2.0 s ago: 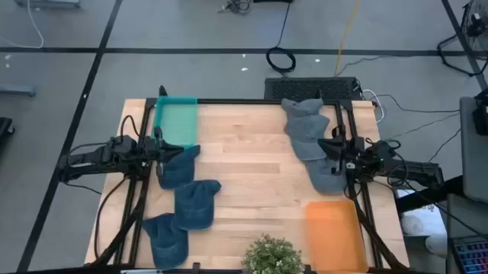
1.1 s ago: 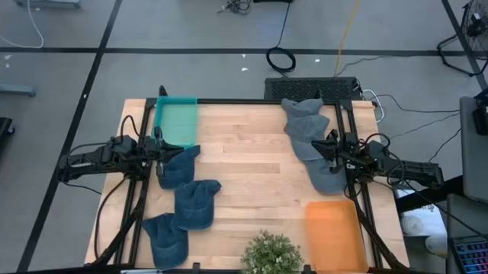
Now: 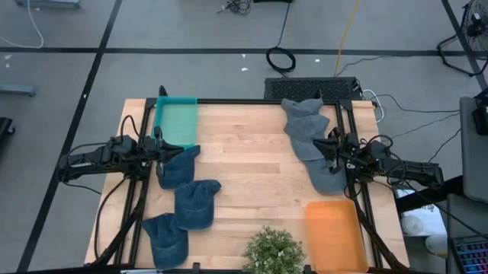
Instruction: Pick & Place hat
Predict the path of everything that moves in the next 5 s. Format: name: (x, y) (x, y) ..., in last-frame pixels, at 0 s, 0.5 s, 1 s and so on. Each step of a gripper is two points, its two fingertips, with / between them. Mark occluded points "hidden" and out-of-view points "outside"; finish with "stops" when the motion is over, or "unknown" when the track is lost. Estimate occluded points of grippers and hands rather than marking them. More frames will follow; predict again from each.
gray baseball cap: (324, 168) (324, 168) (324, 168) (324, 168) (324, 168) (325, 168) (326, 167) (327, 165) (328, 164) (329, 164) (328, 159)
robot's right gripper: (312, 144)/(312, 142) (304, 152)/(306, 139) (328, 167)/(332, 157) (331, 174)/(336, 164) (330, 174)/(334, 165) (332, 172)/(332, 172) (335, 173)/(335, 173) (335, 170)/(335, 170) (335, 170)/(335, 170) (337, 170)/(337, 170) (333, 163)/(333, 163)

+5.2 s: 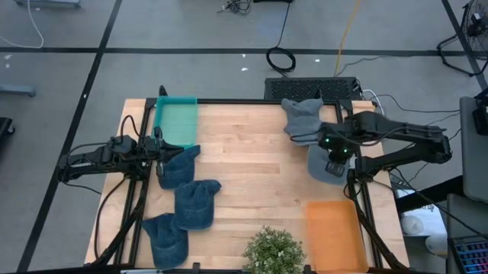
gray baseball cap: (328, 158) (327, 159) (323, 165) (311, 160) (297, 146) (283, 132) (285, 107) (285, 102) (284, 102) (282, 103) (277, 111)
gray baseball cap: (307, 132) (306, 134) (305, 140) (304, 144) stops
robot's left gripper: (184, 149)/(184, 150) (184, 149)/(184, 150) (184, 149)/(184, 150) (184, 149)/(184, 150) (184, 149)/(184, 150) (184, 149)/(184, 150) (184, 149)/(184, 150) (184, 148)/(184, 150) (182, 149)/(182, 150) (183, 147)/(183, 148) (188, 136)/(188, 137)
robot's right gripper: (333, 161)/(333, 161) (332, 164)/(332, 164) (327, 172)/(327, 172) (321, 172)/(321, 172) (304, 163)/(304, 163) (289, 136)/(289, 136) (292, 112)/(292, 112) (289, 109)/(289, 109) (289, 109)/(289, 109) (287, 112)/(287, 112) (283, 118)/(283, 118)

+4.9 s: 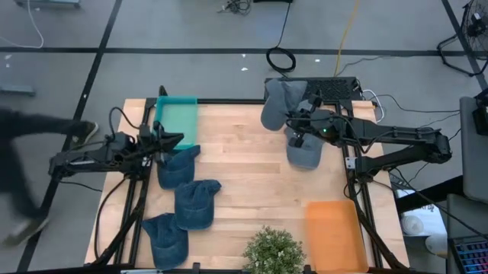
gray baseball cap: (281, 104) (264, 133) (260, 141) (259, 140) (257, 136) (255, 132) (252, 129) (251, 129) (250, 131) (238, 135) (222, 136)
robot's left gripper: (185, 135)/(185, 136) (201, 138)/(199, 143) (234, 141)/(231, 146) (248, 136)/(247, 139) (247, 131)/(245, 132) (246, 126)/(245, 127) (244, 126)/(244, 126) (245, 128)/(245, 129) (244, 125)/(244, 125) (239, 120)/(239, 120) (221, 120)/(221, 121)
robot's right gripper: (286, 113)/(286, 113) (276, 148)/(276, 148) (274, 145)/(274, 145) (272, 151)/(272, 151) (268, 147)/(268, 147) (266, 139)/(266, 139) (264, 137)/(264, 137) (264, 137)/(264, 137) (264, 139)/(264, 135) (268, 142)/(273, 128) (288, 132)/(293, 117)

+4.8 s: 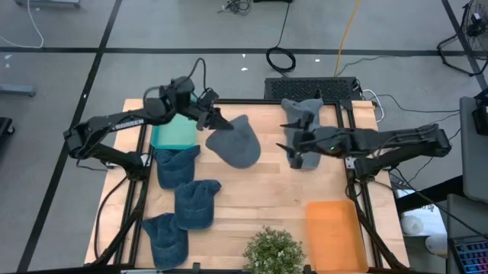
gray baseball cap: (234, 142) (204, 129) (174, 116) (165, 109) (165, 107) (165, 109) (161, 105) (160, 109) (159, 111) (160, 111) (169, 114)
robot's left gripper: (232, 127)/(232, 127) (202, 104)/(202, 105) (179, 100)/(179, 101) (166, 93)/(167, 94) (168, 95)/(169, 96) (168, 96)/(168, 97) (165, 95)/(165, 96) (165, 100)/(165, 101) (165, 100)/(165, 102) (163, 102)/(163, 103) (176, 103)/(176, 104)
robot's right gripper: (278, 142)/(282, 126) (295, 134)/(298, 118) (308, 125)/(314, 110) (317, 124)/(325, 110) (320, 115)/(328, 104) (322, 118)/(331, 108) (320, 123)/(329, 113) (316, 127)/(325, 117) (313, 129)/(322, 119) stops

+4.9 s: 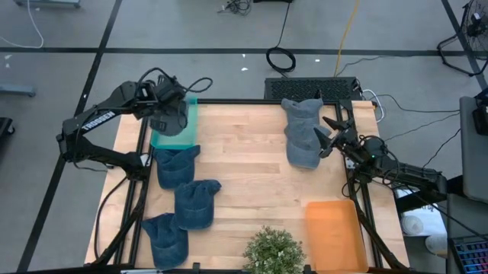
gray baseball cap: (168, 113) (172, 119) (173, 119) stops
robot's left gripper: (173, 102)/(173, 103) (178, 112)/(178, 113) (181, 111)/(180, 114) (177, 108)/(177, 111) (178, 95)/(179, 105) (174, 109)/(178, 115) (180, 126)/(180, 126) (180, 126)/(181, 126) (181, 125)/(182, 126) (181, 126)/(182, 127) (184, 120)/(186, 121)

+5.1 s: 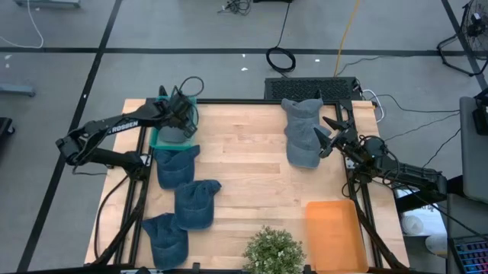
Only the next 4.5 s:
robot's left gripper: (186, 117)/(187, 118) (209, 114)/(210, 115) (204, 119)/(204, 121) stops
robot's right gripper: (312, 130)/(320, 121) (312, 130)/(320, 121) (313, 131)/(318, 123) (314, 130)/(316, 125) (310, 136)/(313, 128) (311, 142)/(316, 130) (311, 131)/(316, 120) (306, 135)/(311, 125) (312, 138)/(314, 131) (314, 136)/(314, 136)

